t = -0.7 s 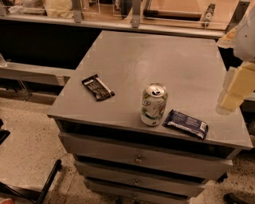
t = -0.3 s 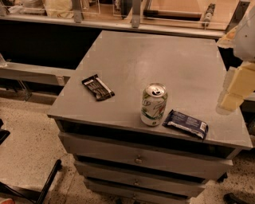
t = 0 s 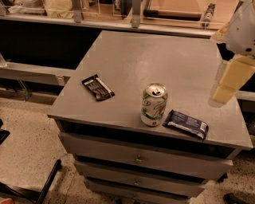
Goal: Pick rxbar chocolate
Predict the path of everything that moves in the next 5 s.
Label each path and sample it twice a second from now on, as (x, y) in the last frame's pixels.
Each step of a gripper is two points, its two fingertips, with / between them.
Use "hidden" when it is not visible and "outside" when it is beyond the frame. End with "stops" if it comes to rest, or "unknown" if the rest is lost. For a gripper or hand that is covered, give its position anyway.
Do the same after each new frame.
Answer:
robot gripper: (215, 105)/(211, 39) (177, 81)/(179, 29) (143, 73)/(153, 29) (111, 72)/(129, 34) (96, 81)/(121, 48) (91, 96)/(121, 67) (86, 101)/(122, 72) (82, 102)/(124, 71) (82, 102)/(122, 77) (86, 101)/(118, 82) (93, 97)/(114, 84)

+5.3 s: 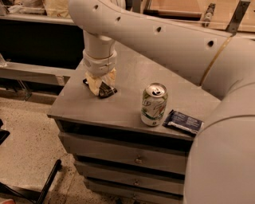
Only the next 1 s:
black chocolate rxbar: (100, 86) (99, 75) (98, 64)
robot gripper: (97, 95)/(110, 85) (96, 83)/(110, 73) (95, 72)/(109, 61)

